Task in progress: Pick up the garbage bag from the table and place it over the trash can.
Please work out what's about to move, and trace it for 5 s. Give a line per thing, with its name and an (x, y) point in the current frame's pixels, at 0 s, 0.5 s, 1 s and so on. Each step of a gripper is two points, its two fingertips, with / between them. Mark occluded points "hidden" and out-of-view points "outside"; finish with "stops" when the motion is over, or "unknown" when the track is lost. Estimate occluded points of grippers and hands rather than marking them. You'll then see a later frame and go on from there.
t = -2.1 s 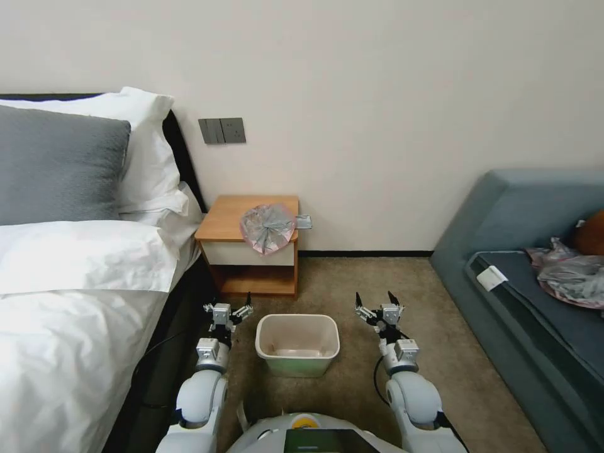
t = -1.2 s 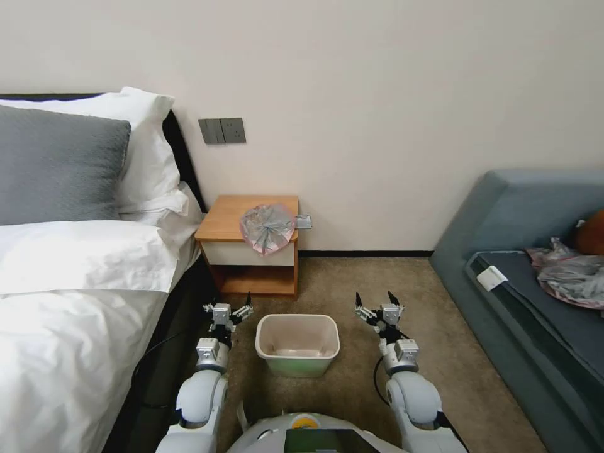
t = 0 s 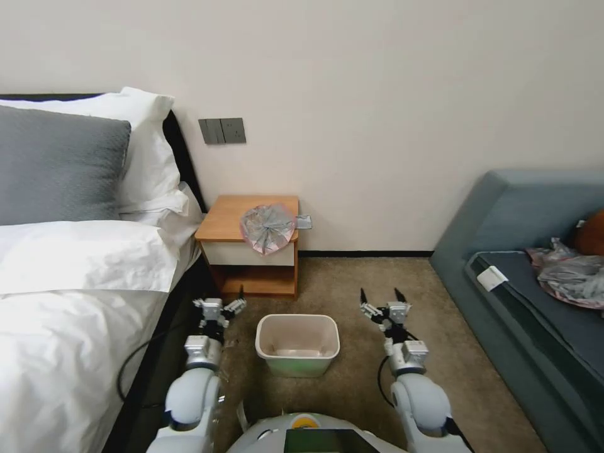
gray garbage bag with pink rim: (270, 227) (270, 227) (270, 227) (270, 227) (270, 227) (270, 227) (270, 227) (270, 227) (268, 231) (264, 236) (261, 242)
robot's left gripper: (208, 284)/(241, 284) (141, 257)/(191, 252) (175, 270)/(217, 271) (184, 272)/(224, 275) (187, 269)/(227, 272) (186, 268)/(226, 271) stops
robot's right gripper: (395, 289)/(362, 289) (446, 272)/(399, 268) (421, 277)/(380, 273) (401, 269)/(371, 259) (356, 251)/(347, 232) (334, 244)/(330, 225) (320, 235)/(318, 215) (311, 232)/(306, 214) (305, 225)/(302, 216) (304, 220)/(304, 220) (297, 228)/(297, 228)

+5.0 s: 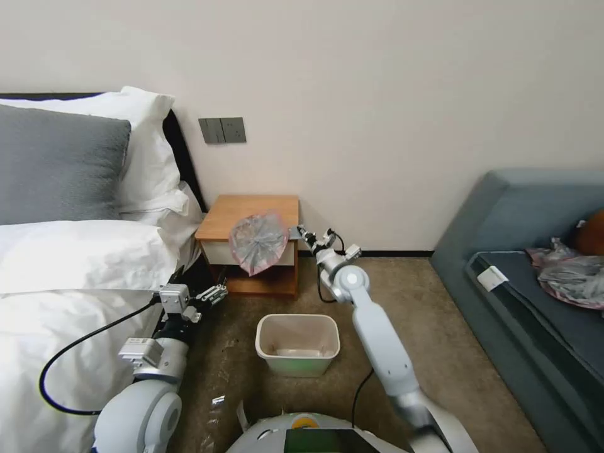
gray garbage bag with pink rim: (261, 242) (255, 273) (263, 327) (261, 339) (260, 338) (269, 337) (269, 337) (271, 337) (274, 336) (277, 336) (281, 336)
robot's left gripper: (184, 266)/(225, 267) (182, 264)/(223, 265) (184, 264)/(225, 265) (183, 265)/(224, 266) (183, 265)/(224, 266) (190, 270)/(230, 271) (228, 288)/(262, 291) (247, 312)/(269, 313) (246, 319)/(268, 319) (249, 320)/(268, 319) (254, 321)/(274, 320)
robot's right gripper: (297, 228)/(297, 228) (292, 255)/(292, 255) (293, 297)/(293, 297) (299, 315)/(298, 314) (314, 319)/(300, 313) (333, 314)/(310, 304) (348, 303)/(325, 291) stops

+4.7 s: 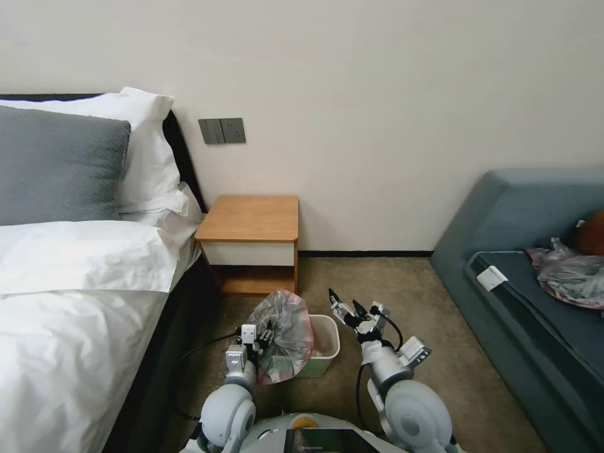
gray garbage bag with pink rim: (279, 336) (282, 336) (281, 335) (279, 334) (275, 322) (276, 315) (277, 308) (278, 308) (280, 310) (278, 310) (282, 306)
light green trash can: (297, 344) (297, 344) (297, 344) (297, 344) (293, 322) (295, 313) (298, 305) stops
robot's left gripper: (253, 321)/(271, 321) (256, 321)/(274, 320) (254, 324)/(271, 323) (256, 327)/(268, 326) (257, 309)/(259, 308) (256, 293)/(258, 293) (258, 288)/(260, 288) (260, 285)/(262, 285) (262, 285)/(265, 285) (260, 285)/(262, 285) (258, 288)/(260, 288)
robot's right gripper: (353, 301)/(330, 290) (352, 303)/(329, 292) (347, 304)/(325, 293) (347, 303)/(325, 292) (346, 291)/(323, 283) (327, 286)/(298, 293) (320, 291)/(292, 299) (317, 290)/(293, 295) (307, 287)/(298, 289) (303, 288)/(302, 288) (305, 278)/(305, 278)

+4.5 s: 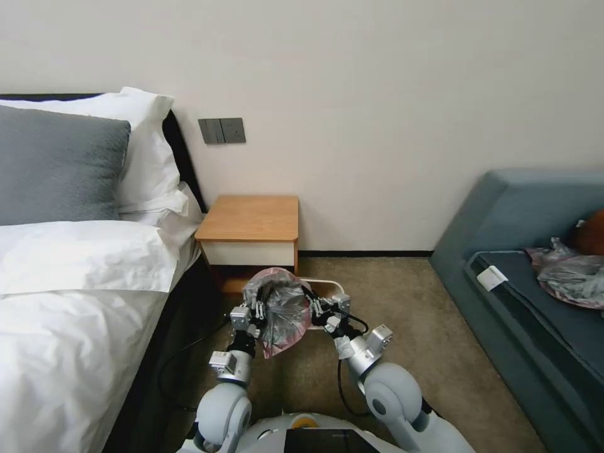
gray garbage bag with pink rim: (278, 310) (282, 306) (285, 302) (287, 298) (281, 294) (276, 292) (274, 289) (274, 284) (275, 281) stops
light green trash can: (300, 304) (299, 303) (299, 303) (297, 301) (289, 294) (284, 290) (282, 287) (283, 283) (284, 280) stops
robot's left gripper: (260, 285)/(262, 285) (258, 288)/(260, 288) (260, 288)/(262, 288) (258, 282)/(260, 282) (250, 279)/(252, 279) (243, 278)/(245, 278) (242, 276)/(244, 276) (241, 271)/(243, 271) stops
robot's right gripper: (303, 288)/(302, 288) (305, 278)/(305, 278) (315, 254)/(315, 254) (324, 260)/(324, 260) (332, 253)/(321, 255) (348, 252)/(322, 257) (327, 282)/(302, 285) (311, 296)/(286, 296) (306, 289)/(282, 290) (294, 287)/(282, 288) (286, 289)/(286, 289)

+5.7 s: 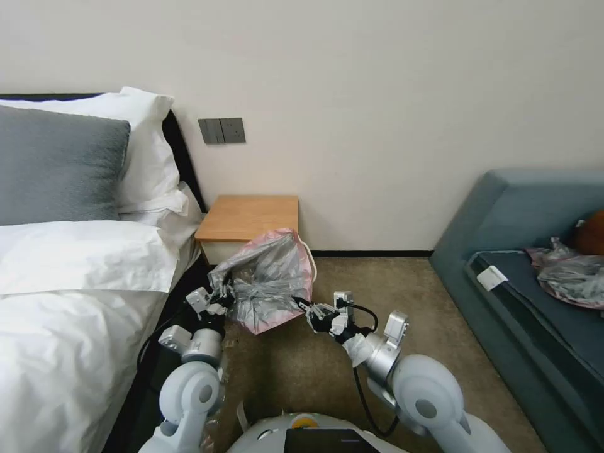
gray garbage bag with pink rim: (267, 280) (269, 271) (269, 268) (264, 270) (260, 273) (262, 273) (266, 273) (271, 273) (273, 273) stops
robot's left gripper: (229, 274)/(230, 273) (224, 271)/(225, 270) (222, 270)/(224, 269) (218, 270)/(219, 269) (211, 273)/(212, 272) (224, 277)/(225, 276) (228, 277)/(229, 276) (232, 278)/(233, 276) (237, 280)/(237, 278) (238, 282)/(238, 281) (241, 282)/(242, 281)
robot's right gripper: (293, 296)/(292, 296) (310, 283)/(310, 283) (320, 275)/(320, 275) (324, 279)/(316, 280) (331, 273)/(309, 281) (332, 258)/(316, 264) (322, 262)/(309, 265) (316, 258)/(305, 259) (315, 251)/(312, 252) (314, 246)/(314, 246) (322, 237)/(322, 237)

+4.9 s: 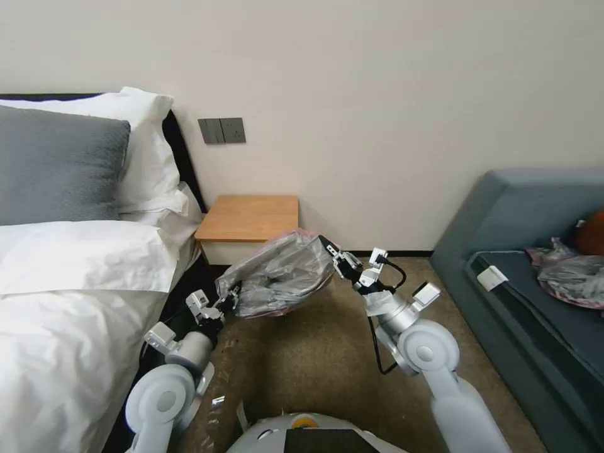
gray garbage bag with pink rim: (277, 275) (278, 275) (278, 276) (277, 276) (272, 281) (275, 289) (284, 292) stops
light green trash can: (279, 274) (280, 274) (280, 275) (278, 275) (275, 280) (277, 288) (286, 292) stops
robot's left gripper: (240, 282)/(241, 282) (244, 278)/(245, 277) (245, 276)/(245, 275) (241, 276)/(242, 276) (234, 279)/(235, 278) (240, 285)/(241, 285) (249, 281)/(251, 281) (254, 279)/(255, 279) (251, 276)/(252, 276) stops
robot's right gripper: (321, 237)/(321, 237) (325, 244)/(325, 244) (328, 247)/(327, 247) (336, 255)/(325, 254) (347, 245)/(329, 246) (319, 241)/(298, 260) (290, 287)/(286, 293) (273, 295)/(273, 295) (270, 292)/(270, 292) (274, 288)/(274, 288) (273, 287)/(273, 287)

